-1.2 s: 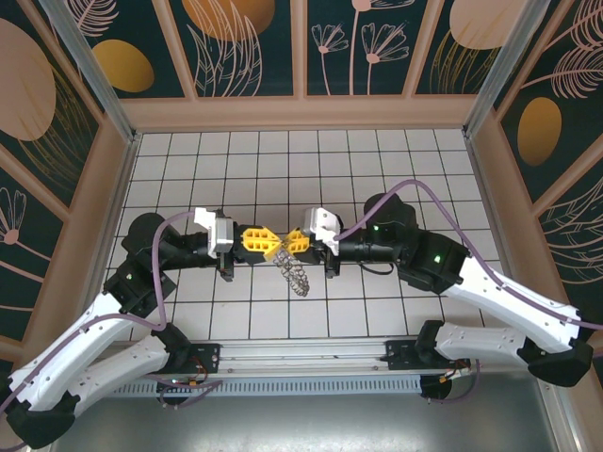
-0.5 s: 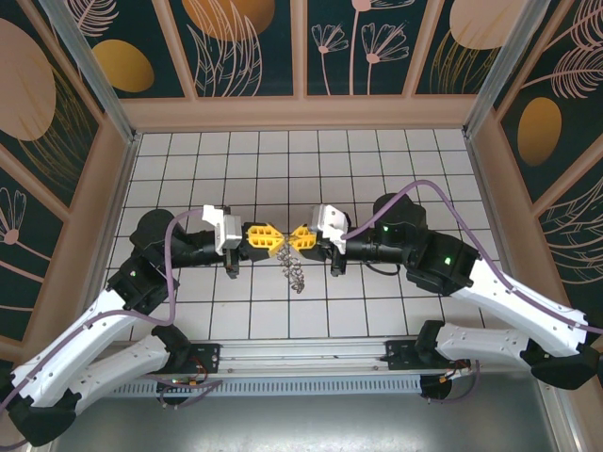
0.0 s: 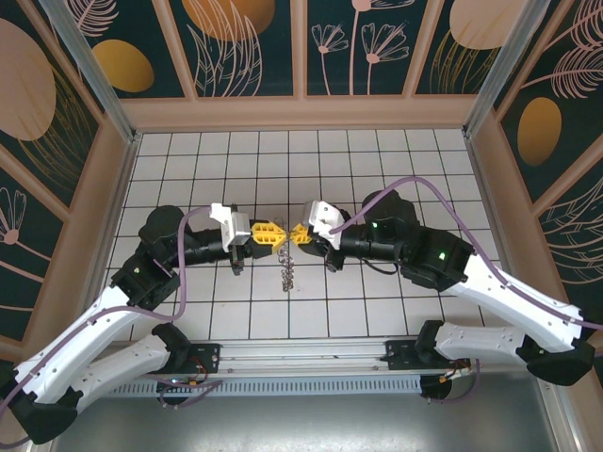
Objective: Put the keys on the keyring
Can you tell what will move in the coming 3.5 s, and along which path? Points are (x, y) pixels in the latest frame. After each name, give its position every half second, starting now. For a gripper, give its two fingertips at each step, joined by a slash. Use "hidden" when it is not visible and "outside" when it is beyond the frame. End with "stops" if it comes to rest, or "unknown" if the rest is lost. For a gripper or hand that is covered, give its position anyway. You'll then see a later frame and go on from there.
metal keyring disc with yellow tag: (285, 258) (298, 232) (310, 205) (317, 207) (322, 228) (326, 249) stops
robot's left gripper: (286, 235)/(286, 236) (273, 223)/(284, 265) (237, 205)/(269, 224) (234, 206)/(267, 219) (252, 203)/(284, 215) (262, 208)/(292, 220) (185, 207)/(220, 199) (150, 223)/(184, 211)
robot's right gripper: (293, 236)/(293, 236) (294, 216)/(294, 216) (313, 180)/(313, 180) (324, 193)/(324, 193) (340, 245)/(340, 245) (336, 260)/(348, 257) (365, 204)/(399, 200) (408, 206)/(440, 212)

